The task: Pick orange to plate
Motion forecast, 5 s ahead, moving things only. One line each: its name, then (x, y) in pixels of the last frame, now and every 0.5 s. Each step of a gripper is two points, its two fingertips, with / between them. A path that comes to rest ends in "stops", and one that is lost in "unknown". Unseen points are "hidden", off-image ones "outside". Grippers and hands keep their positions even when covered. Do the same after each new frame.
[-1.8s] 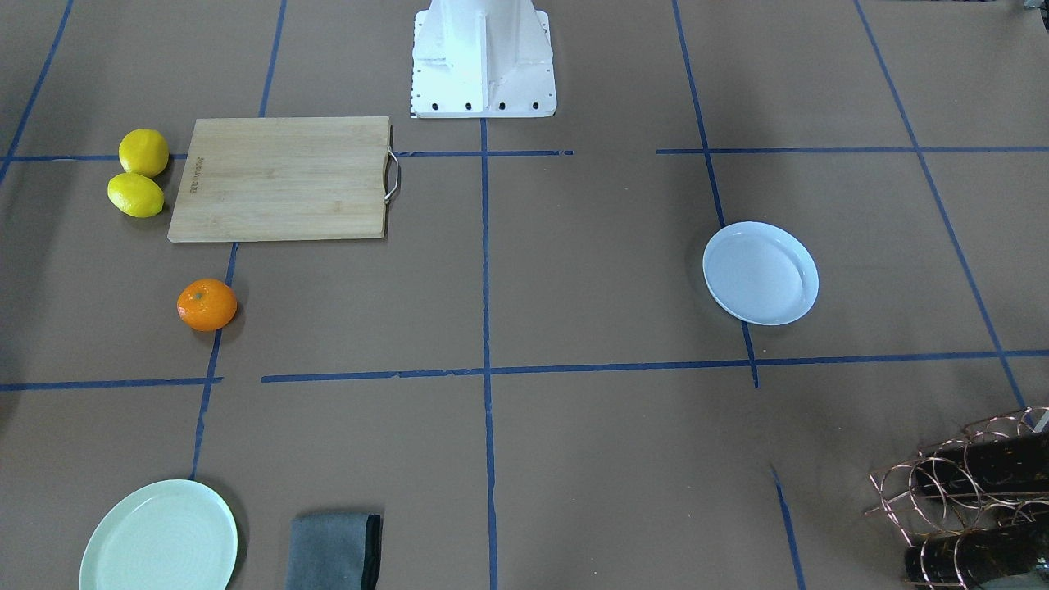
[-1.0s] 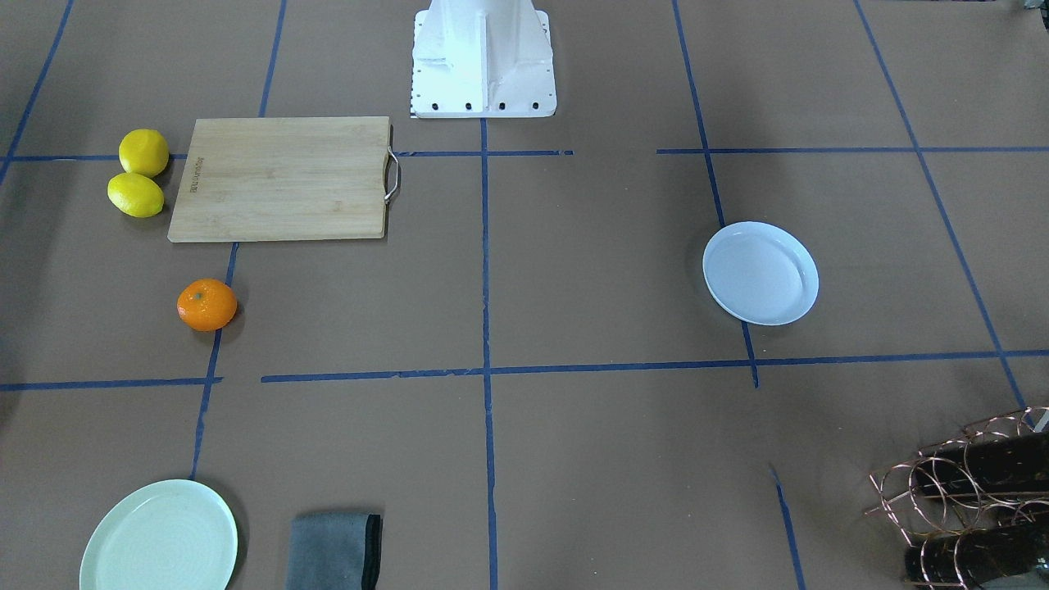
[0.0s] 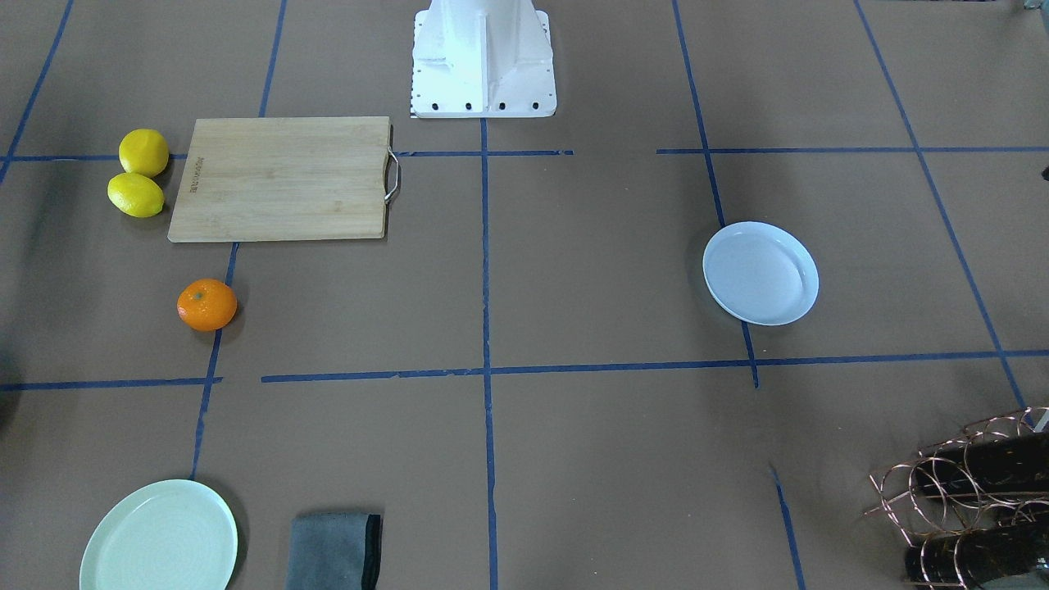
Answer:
pale blue plate: (761, 274) (761, 274) (761, 274) (760, 274) (759, 275) (736, 279) (674, 290) (613, 301) (538, 306) (479, 307) (480, 308)
robot's left gripper: outside (1027, 227)/(964, 204) (924, 252)/(886, 246) (849, 276)/(818, 274) (827, 286)/(804, 285) (812, 287)/(808, 287) (792, 279)/(791, 279) (716, 299)/(715, 298) (565, 296)/(564, 296) (538, 305)/(536, 304) (542, 303)/(529, 301)

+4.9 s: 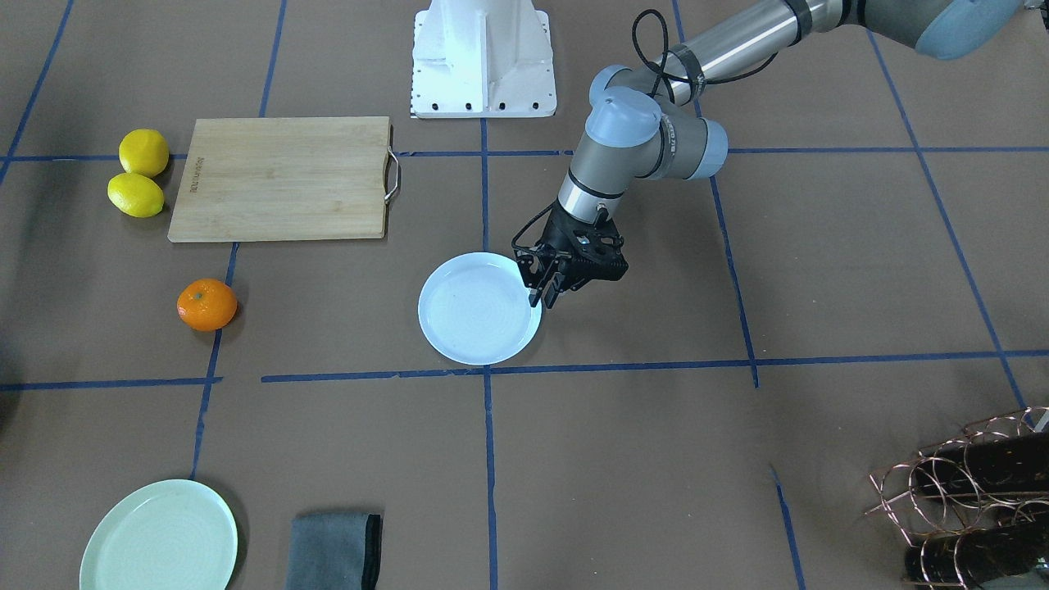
robot's left gripper: (539, 305)/(535, 304) (593, 281)/(542, 268) (796, 278)/(730, 252) outside/(982, 236) outside outside stops
robot's right gripper: outside outside outside outside (17, 279)/outside (125, 305)/(54, 324) (223, 308)/(157, 320) (241, 304)/(177, 315) stops

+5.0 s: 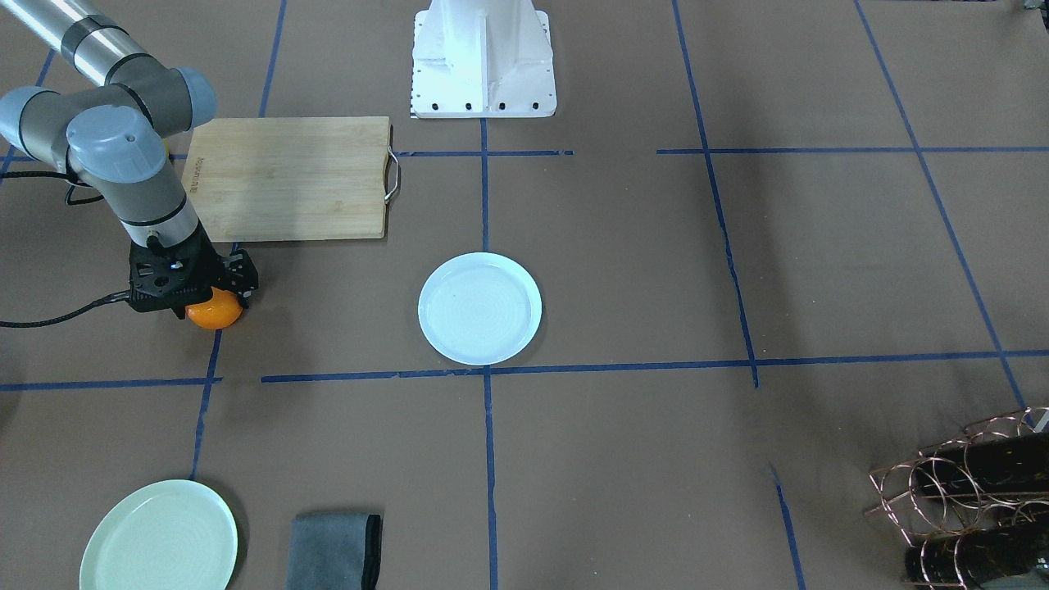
orange: (215, 305) (303, 294) (390, 284) (429, 288) (456, 296) (480, 303) stops
robot's right gripper: (246, 307)/(186, 317) (271, 294)/(217, 304) (410, 284)/(356, 285) (491, 318)/(441, 313) (501, 319)/(453, 315) (508, 313)/(455, 309) (501, 322)/(437, 320) (331, 361)/(253, 375) (2, 374)/outside outside outside

